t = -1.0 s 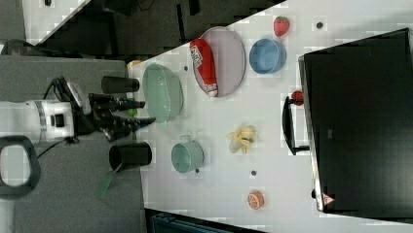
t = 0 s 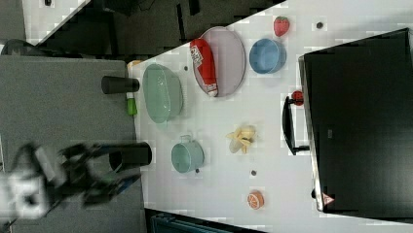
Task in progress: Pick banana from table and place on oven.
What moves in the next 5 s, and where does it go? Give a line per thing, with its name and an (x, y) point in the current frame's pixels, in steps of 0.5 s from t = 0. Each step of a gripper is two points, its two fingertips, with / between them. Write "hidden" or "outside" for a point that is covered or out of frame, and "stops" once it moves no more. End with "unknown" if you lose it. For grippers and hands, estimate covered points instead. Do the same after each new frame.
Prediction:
peeled toy banana: (241, 138) (241, 138) (241, 138) (241, 138) (240, 138) (214, 132) (175, 124) (171, 122) (252, 135) (314, 142) (342, 141)
black robot gripper: (121, 147)/(139, 176) (191, 137)/(205, 160) (216, 133)/(228, 152) (224, 133)/(235, 147) (232, 132)/(241, 143) (207, 128)/(217, 136) (167, 122)/(178, 129) (160, 120)/(173, 128) (240, 130)/(252, 142) (301, 135)/(313, 151) (331, 131)/(342, 150)

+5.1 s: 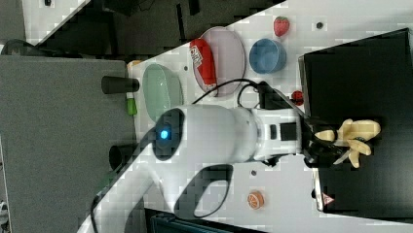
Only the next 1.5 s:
black robot gripper: (338, 130)/(349, 150) (256, 122)/(269, 144) (174, 114)/(189, 139) (128, 109)/(144, 136)

